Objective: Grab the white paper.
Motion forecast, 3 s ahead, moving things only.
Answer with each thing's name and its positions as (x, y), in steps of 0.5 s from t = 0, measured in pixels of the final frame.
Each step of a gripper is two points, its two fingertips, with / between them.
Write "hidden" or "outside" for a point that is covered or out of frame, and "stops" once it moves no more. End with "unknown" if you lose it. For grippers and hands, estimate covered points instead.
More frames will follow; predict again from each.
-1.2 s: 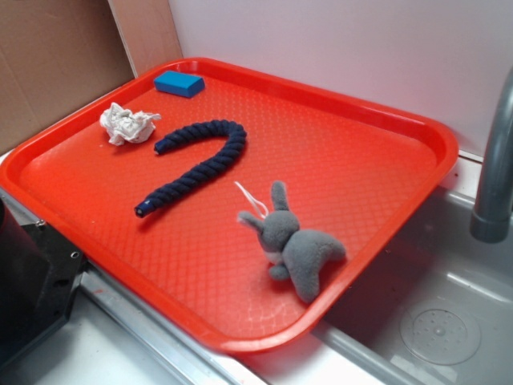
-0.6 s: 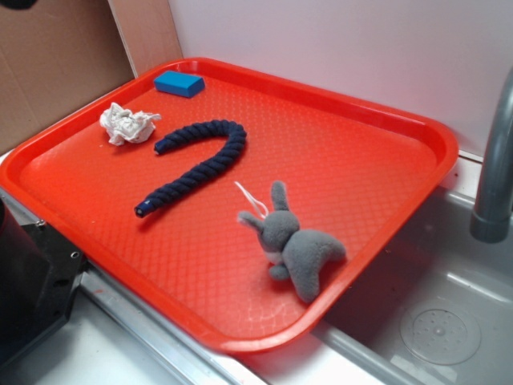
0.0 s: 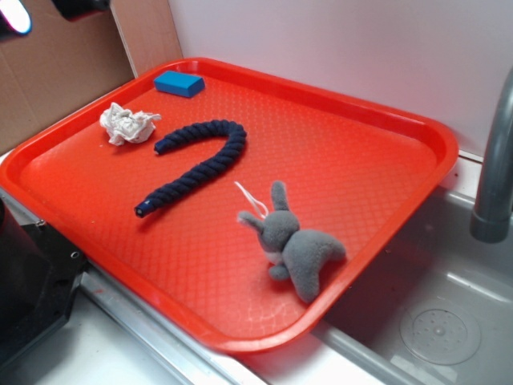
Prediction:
crumpled white paper: (128, 125) (128, 125) (128, 125) (131, 124) (135, 117) (135, 91) (131, 55)
robot's right gripper: (39, 50)/(101, 31) (62, 89)/(122, 61) (92, 127)/(143, 103) (120, 154)/(166, 132) (134, 147)/(159, 135) (144, 110)/(165, 103) (152, 65)/(174, 59)

